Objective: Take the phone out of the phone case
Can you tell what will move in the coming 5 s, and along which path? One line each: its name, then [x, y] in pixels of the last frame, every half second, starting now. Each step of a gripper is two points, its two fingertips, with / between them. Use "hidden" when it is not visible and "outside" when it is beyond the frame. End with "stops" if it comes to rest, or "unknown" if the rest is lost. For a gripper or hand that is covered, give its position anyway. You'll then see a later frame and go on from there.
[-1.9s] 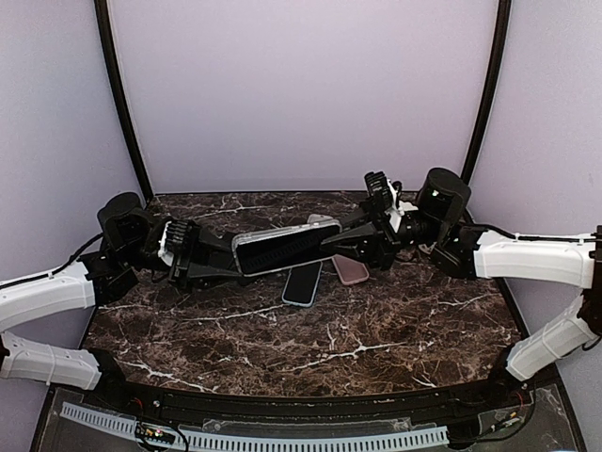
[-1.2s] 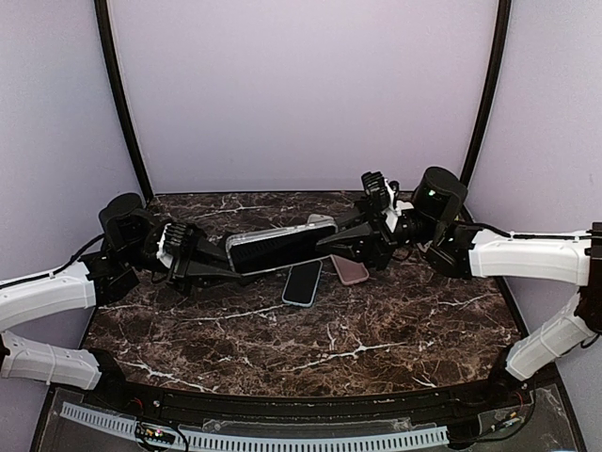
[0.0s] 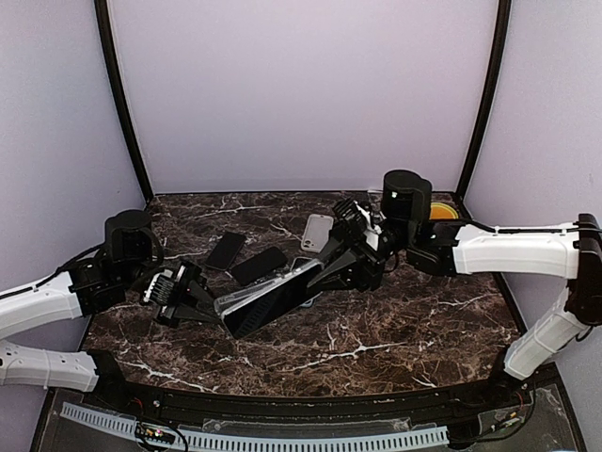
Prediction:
white phone: [273, 300] [284, 293] [296, 285] [310, 262] [297, 269] [287, 272] [278, 270] [272, 267] [267, 268] [263, 278] [261, 289]
clear phone case with white ring: [270, 297] [282, 289] [294, 282] [309, 259] [296, 266] [286, 268] [278, 265] [272, 262] [267, 263] [264, 274] [264, 285]
robot's left gripper: [234, 313]/[230, 322] [236, 307]/[231, 325] [232, 273]/[231, 305] [230, 272]/[229, 302] [244, 278]/[238, 307] [243, 278]/[238, 306] [246, 268]/[244, 292] [246, 263]/[246, 278] [246, 267]/[246, 271] [245, 278]/[245, 282] [243, 288]/[243, 292]
robot's right gripper: [307, 290]/[302, 284] [304, 296]/[299, 290] [319, 281]/[316, 275] [342, 255]/[342, 249] [327, 274]/[326, 267] [323, 274]/[322, 267] [308, 270]/[308, 263] [301, 268]/[301, 261] [299, 269]/[299, 262] [303, 287]/[310, 239] [291, 238]/[310, 203]

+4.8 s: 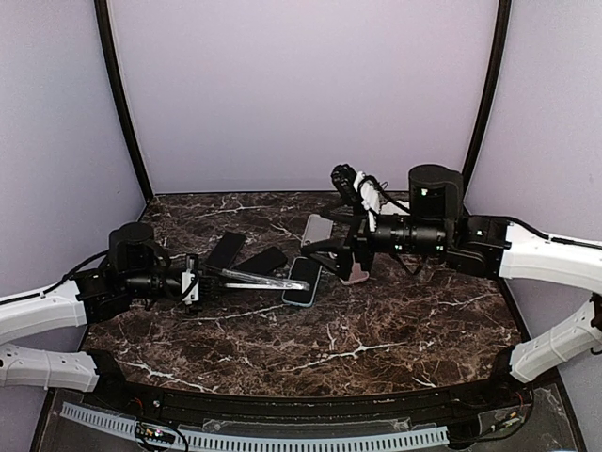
white phone: [261, 285] [263, 298] [265, 306] [265, 307] [265, 307] [265, 307] [266, 303] [268, 296] [267, 294] [267, 293] [290, 297]
clear phone case with white ring: [262, 281] [267, 293] [269, 301] [269, 302] [276, 310] [284, 320] stops
robot's left gripper: [243, 283]/[243, 287] [246, 298]/[246, 302] [248, 301]/[247, 305] [247, 302]/[247, 306] [247, 303]/[246, 307] [247, 302]/[246, 306] [247, 301]/[246, 306] [252, 294]/[252, 298] [253, 293]/[252, 297] [252, 292]/[252, 296] [249, 266]/[249, 305]
robot's right gripper: [302, 251]/[320, 213] [266, 267]/[281, 232] [240, 290]/[252, 257] [240, 295]/[248, 270] [245, 297]/[251, 278] [255, 298]/[260, 281] [285, 254]/[295, 233] [303, 322]/[301, 290] [291, 310]/[292, 287] [292, 297]/[292, 293] [313, 296]/[314, 293]

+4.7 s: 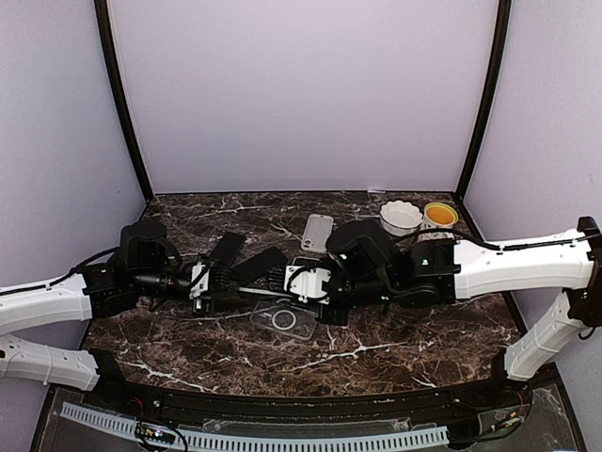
white phone: [268, 293] [309, 301] [350, 308] [368, 313] stops
robot's left gripper: [252, 281]/[251, 303] [248, 257]/[249, 306] [244, 247]/[250, 299] [243, 245]/[250, 297] [244, 247]/[252, 297] [261, 234]/[277, 265] [268, 267]/[302, 277] [272, 286]/[309, 292] [282, 287]/[319, 293] [285, 290]/[320, 298] [288, 289]/[316, 296]
robot's right gripper: [294, 298]/[294, 294] [346, 294]/[348, 291] [383, 304]/[385, 303] [374, 315]/[380, 310] [341, 333]/[360, 317] [337, 295]/[372, 276] [362, 268]/[400, 258] [371, 265]/[409, 260] stops

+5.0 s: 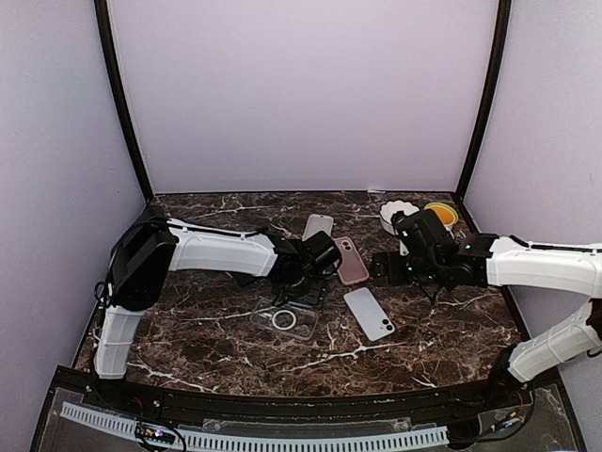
black-screened phone with purple edge: [305, 282] [312, 264] [322, 243] [334, 229] [337, 228] [335, 231] [336, 237] [328, 232] [319, 242] [307, 286] [298, 301]
light blue phone case: [305, 282] [312, 264] [322, 243] [334, 229] [337, 228] [335, 231] [336, 237] [328, 232] [319, 242] [307, 285] [298, 299]
robot's left gripper: [287, 289]/[315, 296] [284, 277]/[309, 292] [295, 245]/[316, 269] [305, 228]/[322, 258] [307, 229]/[324, 259] [308, 230]/[324, 260] [308, 233]/[324, 274] [290, 233]/[301, 277] [259, 257]/[262, 301] [260, 279]/[257, 316] [263, 302]/[256, 329]
robot's right gripper: [372, 266]/[409, 261] [355, 243]/[390, 243] [366, 227]/[393, 236] [355, 218]/[366, 234] [350, 222]/[355, 233] [350, 228]/[352, 231] [352, 235]/[354, 236] [340, 218]/[342, 217] [337, 247]/[339, 244] [328, 285]/[327, 279] [319, 297]/[317, 291]

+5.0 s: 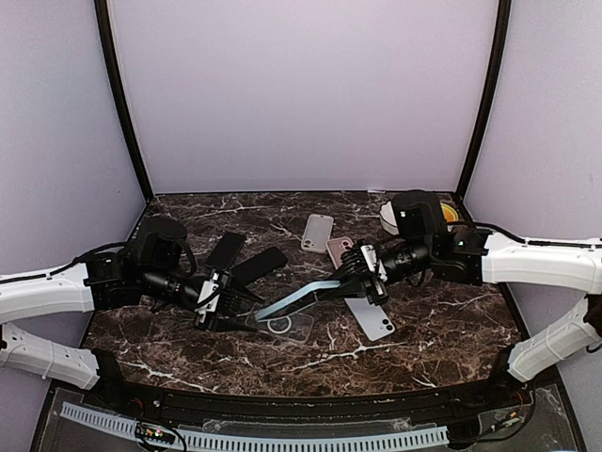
black-screened phone with purple edge: [298, 301] [294, 306] [291, 312] [286, 330] [284, 342] [281, 350] [278, 357] [280, 351] [283, 333] [284, 305] [291, 274]
light blue phone case: [298, 299] [294, 304] [290, 310] [285, 328] [282, 342] [279, 350] [276, 357] [278, 351] [281, 333] [284, 303] [291, 271]
robot's left gripper: [263, 302]/[256, 329] [264, 310]/[257, 330] [262, 320]/[256, 335] [261, 335]/[254, 349] [261, 349]/[253, 362] [258, 354]/[250, 365] [253, 362]/[246, 372] [257, 343]/[246, 363] [259, 315]/[254, 334] [254, 280]/[254, 302] [247, 243]/[253, 267]
robot's right gripper: [319, 297]/[317, 291] [315, 301]/[313, 296] [310, 309]/[308, 303] [306, 326]/[304, 320] [305, 340]/[302, 335] [301, 346]/[297, 342] [295, 356]/[292, 352] [297, 350]/[293, 345] [304, 332]/[302, 327] [300, 309]/[299, 303] [306, 281]/[307, 275]

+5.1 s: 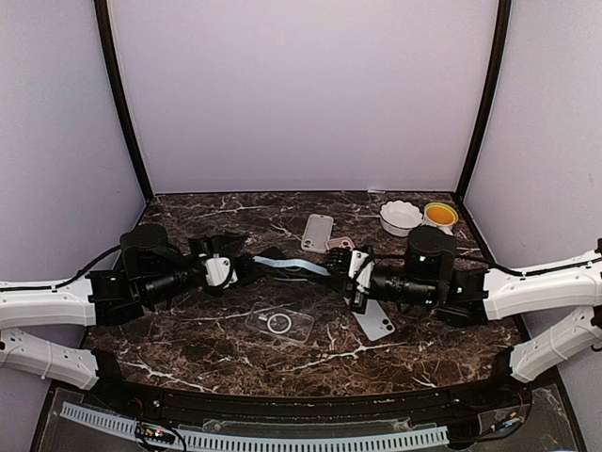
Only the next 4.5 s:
black-screened phone with purple edge: [292, 269] [325, 210] [307, 167] [275, 183] [269, 183] [257, 192] [252, 197] [245, 214] [245, 231] [245, 248]
light blue phone case: [292, 266] [325, 209] [307, 166] [275, 182] [269, 182] [257, 191] [252, 196] [244, 212] [244, 227] [244, 242]
robot's left gripper: [245, 235]/[252, 259] [213, 200]/[230, 230] [210, 188]/[225, 215] [229, 209]/[224, 233] [225, 212]/[217, 233] [222, 215]/[217, 228] [216, 228]/[212, 238] [211, 247]/[207, 257] [213, 260]/[210, 270] [221, 272]/[219, 281]
robot's right gripper: [309, 273]/[310, 267] [338, 219]/[341, 215] [325, 177]/[328, 174] [306, 190]/[306, 185] [300, 189]/[299, 184] [288, 198]/[288, 194] [284, 204]/[282, 199] [280, 218]/[277, 214] [275, 227]/[273, 223] [275, 245]/[272, 241]

